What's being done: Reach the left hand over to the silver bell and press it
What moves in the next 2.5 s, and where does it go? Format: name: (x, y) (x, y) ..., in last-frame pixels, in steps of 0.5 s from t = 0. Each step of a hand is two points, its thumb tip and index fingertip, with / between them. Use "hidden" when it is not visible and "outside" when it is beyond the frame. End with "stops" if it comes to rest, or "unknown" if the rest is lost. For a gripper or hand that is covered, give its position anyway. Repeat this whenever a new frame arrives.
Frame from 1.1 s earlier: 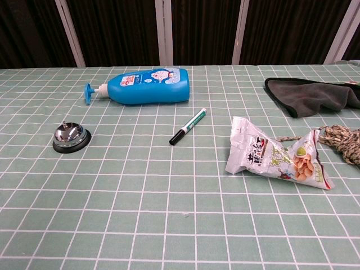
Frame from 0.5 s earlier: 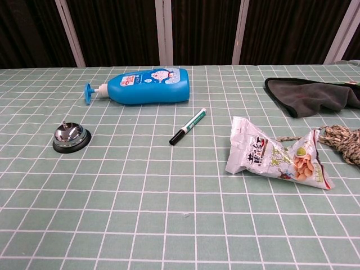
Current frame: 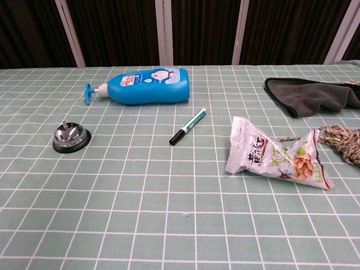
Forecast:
left robot hand: outside (11, 133)/(27, 99) (31, 139)/(65, 109) (36, 147)/(68, 118) (37, 143)/(67, 115) outside

